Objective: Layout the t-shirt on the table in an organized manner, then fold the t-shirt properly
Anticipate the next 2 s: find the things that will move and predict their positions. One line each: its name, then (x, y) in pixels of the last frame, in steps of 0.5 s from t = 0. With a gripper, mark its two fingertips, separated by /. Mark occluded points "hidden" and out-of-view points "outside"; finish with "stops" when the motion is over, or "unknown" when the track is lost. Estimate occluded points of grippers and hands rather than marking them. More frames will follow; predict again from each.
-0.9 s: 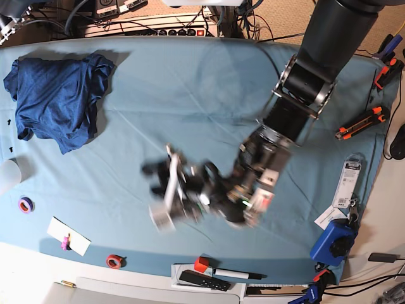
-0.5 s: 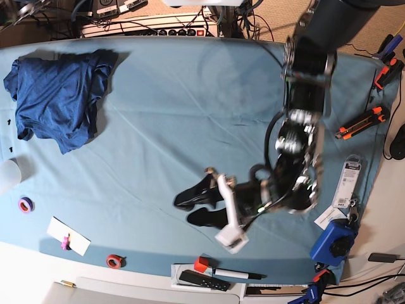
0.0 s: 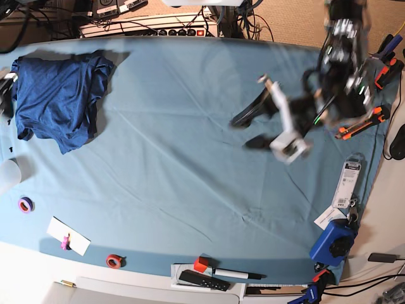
robot's left gripper: (244, 150)/(231, 131) (296, 70)/(283, 57) (302, 18)/(290, 9) (309, 4)/(302, 5) outside
robot's right gripper: (14, 114)/(1, 115) (57, 48)/(46, 50) (80, 4)/(70, 4) outside outside

